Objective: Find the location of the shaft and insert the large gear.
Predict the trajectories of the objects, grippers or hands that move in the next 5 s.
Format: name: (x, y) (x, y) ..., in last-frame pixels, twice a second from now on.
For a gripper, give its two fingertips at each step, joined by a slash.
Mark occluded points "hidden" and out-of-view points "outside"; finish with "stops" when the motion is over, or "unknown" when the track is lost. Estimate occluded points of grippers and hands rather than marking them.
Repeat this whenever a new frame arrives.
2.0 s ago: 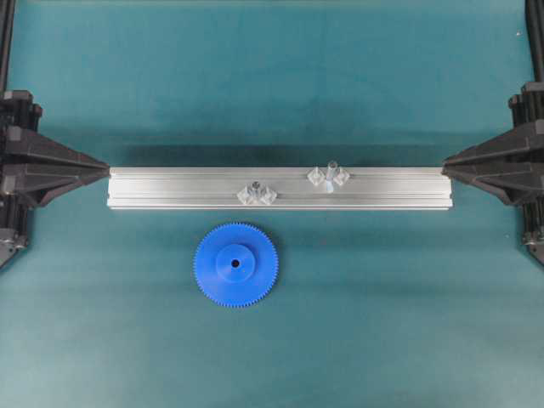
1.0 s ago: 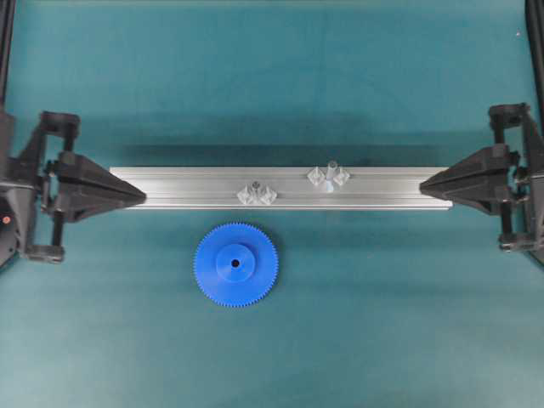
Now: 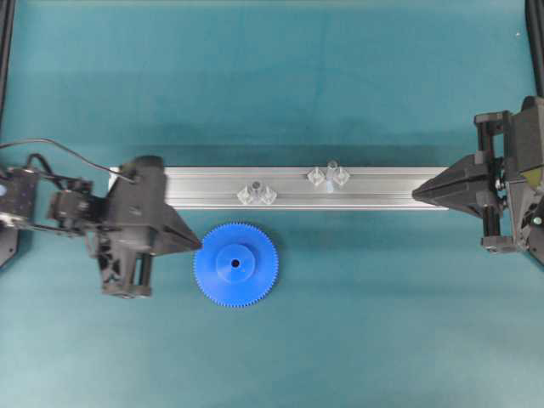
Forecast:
robot's left gripper: (197, 245)/(196, 249) (215, 253)/(215, 256) (231, 261)/(230, 265) (239, 264)/(239, 267) (238, 264)/(238, 267) (239, 262)/(238, 268) (246, 239)/(237, 294) stops

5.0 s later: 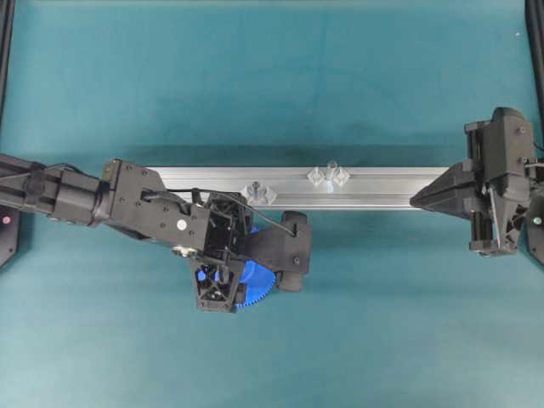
large blue gear: (235, 264) (235, 264) (246, 255) (257, 246) (271, 231) (295, 197) (315, 178) (325, 173) (331, 171) (333, 168) (334, 164)
robot's left gripper: (244, 239)/(237, 291) (242, 245)/(237, 286) (245, 245)/(239, 286) (254, 240)/(248, 284) (280, 202)/(274, 248) (305, 168)/(298, 215) (329, 157)/(321, 202) (339, 152)/(332, 196) (346, 150)/(338, 194) stops
robot's right gripper: (417, 197)/(417, 194) (417, 197)/(417, 194) (417, 197)/(417, 194) (422, 195)/(422, 192) (427, 195)/(427, 192) (430, 195)/(430, 193) (434, 195)/(434, 193) (438, 195)/(438, 192) stops

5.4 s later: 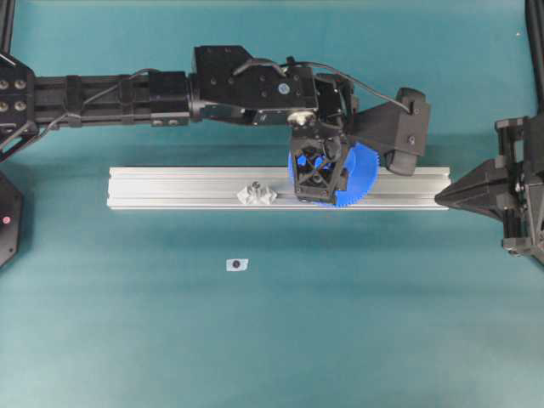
robot's left gripper: (344, 139)/(337, 182) (343, 139)/(336, 182) (343, 139)/(336, 182) (344, 139)/(337, 183) (346, 139)/(338, 186) (347, 142)/(339, 188) (348, 142)/(340, 188) (350, 145)/(341, 192) (351, 140)/(342, 189) (348, 138)/(339, 188) (346, 138)/(338, 189)

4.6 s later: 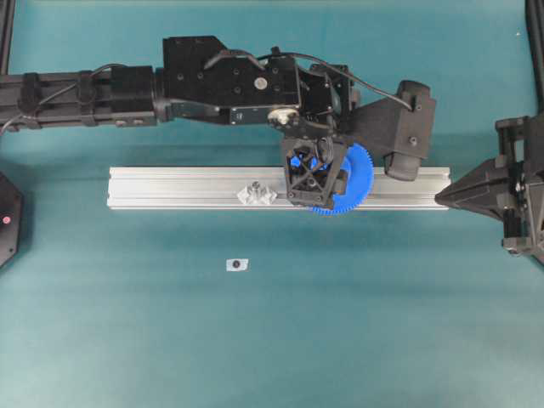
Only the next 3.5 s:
robot's left gripper: (347, 138)/(338, 188) (346, 138)/(338, 190) (347, 135)/(337, 194) (350, 133)/(341, 192) (350, 131)/(340, 191) (348, 126)/(339, 185) stops

